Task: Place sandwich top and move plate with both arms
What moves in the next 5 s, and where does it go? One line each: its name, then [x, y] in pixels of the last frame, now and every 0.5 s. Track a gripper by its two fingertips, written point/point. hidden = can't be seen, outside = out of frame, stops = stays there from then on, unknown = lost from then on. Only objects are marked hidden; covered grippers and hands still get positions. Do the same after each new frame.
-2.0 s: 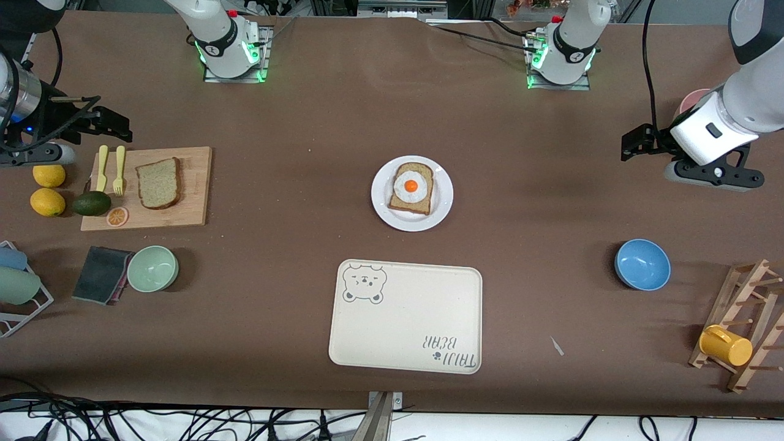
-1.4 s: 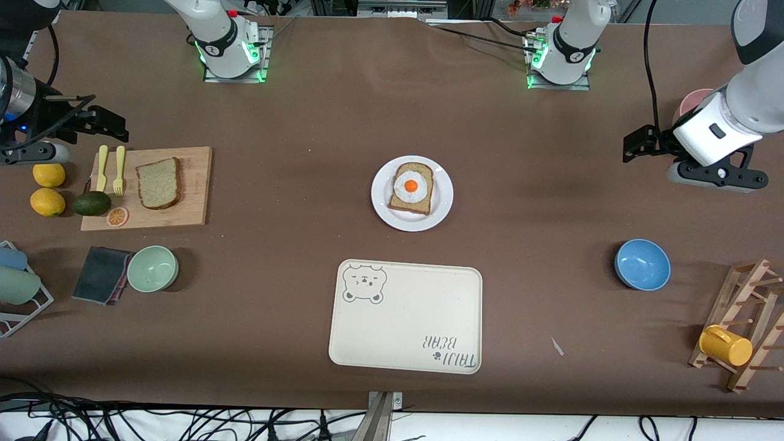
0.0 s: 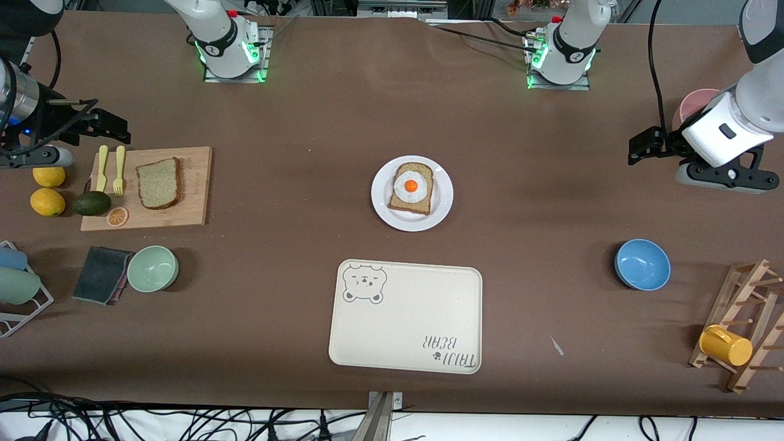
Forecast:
robot's right gripper: [80, 141]/[127, 139] [80, 141]/[127, 139] [81, 142]/[127, 140] [81, 142]/[127, 140] [81, 142]/[127, 140] [87, 146]/[133, 145] [112, 166]/[157, 162] [128, 185]/[170, 183] [147, 185]/[186, 185] [155, 184]/[192, 184] [155, 185]/[191, 185]

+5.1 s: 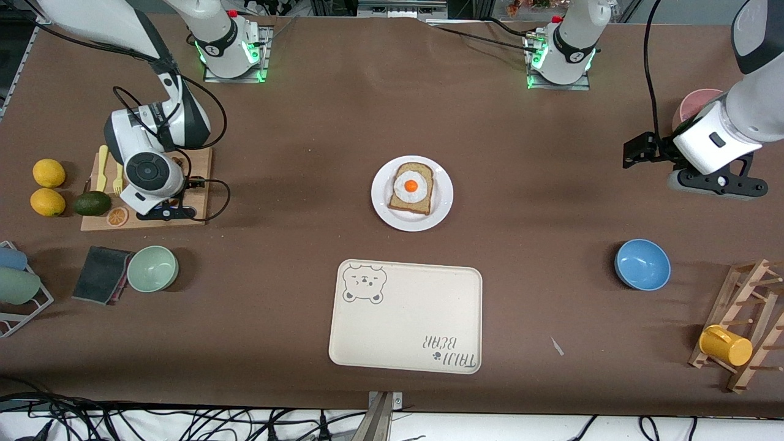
plain bread slice: hidden hidden hidden hidden hidden hidden [399, 184] [409, 191] [410, 195] stops
robot's right gripper: [156, 185]/[191, 185] [158, 185]/[185, 185] [170, 186]/[174, 186] [171, 188]/[174, 188] [224, 178]/[227, 178] [322, 160]/[325, 160] [389, 173]/[391, 173] [406, 179]/[409, 179] [416, 182]/[419, 182] [409, 187]/[435, 184] [379, 177]/[415, 175]

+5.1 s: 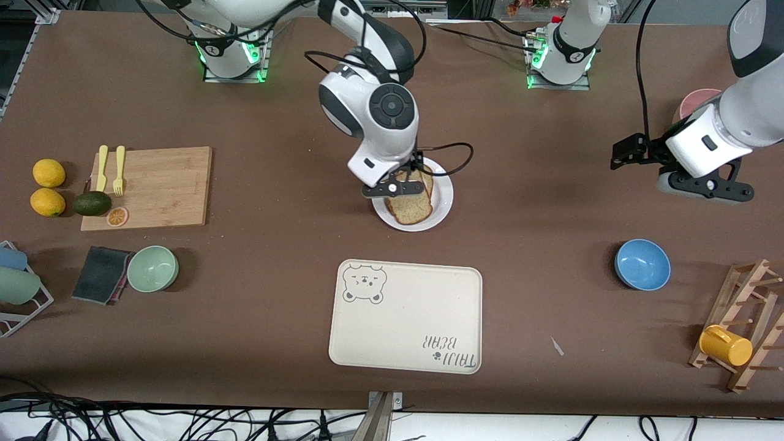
plain bread slice: [409, 201] [408, 200] [406, 199] [405, 198] [403, 197] [402, 196] [401, 194] [413, 202] [410, 242] [407, 282] [406, 313]
white round plate: [412, 192] [410, 192] [409, 192] [408, 192] [407, 191] [405, 191] [406, 191] [416, 198] [413, 237] [410, 276] [408, 306]
bread slice with fried egg: [412, 189] [411, 188] [410, 188] [409, 187] [408, 187] [407, 186] [407, 185] [417, 192] [413, 230] [408, 267] [404, 296]
robot's left gripper: [614, 164]/[658, 173] [565, 179]/[599, 188] [502, 188]/[524, 197] [470, 200]/[482, 213] [444, 194]/[454, 205] [434, 193]/[439, 199] [436, 196]/[436, 197] [449, 201]/[449, 201] [445, 223]/[445, 224] [438, 263]/[439, 263] [441, 295]/[442, 295]
robot's right gripper: [371, 173]/[407, 172] [315, 165]/[354, 162] [297, 167]/[337, 165] [297, 167]/[337, 165] [297, 167]/[337, 165] [284, 169]/[325, 167] [164, 151]/[210, 147] [139, 154]/[184, 154] [73, 143]/[123, 145] [67, 141]/[115, 143] [77, 142]/[124, 143]

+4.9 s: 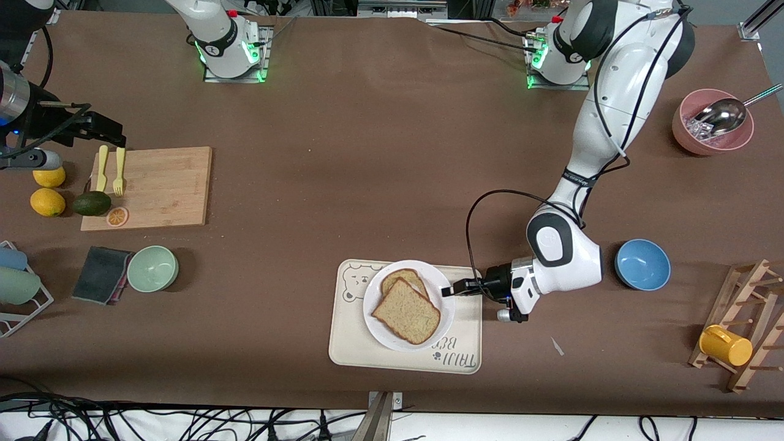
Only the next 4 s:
robot's left gripper: [442, 293]/[443, 293] [440, 296]/[443, 296] [457, 304]/[473, 308] [481, 289]/[504, 301] [529, 259]/[562, 277] [573, 201]/[619, 218] [619, 165]/[671, 178] [617, 159]/[666, 170] [621, 157]/[670, 167]

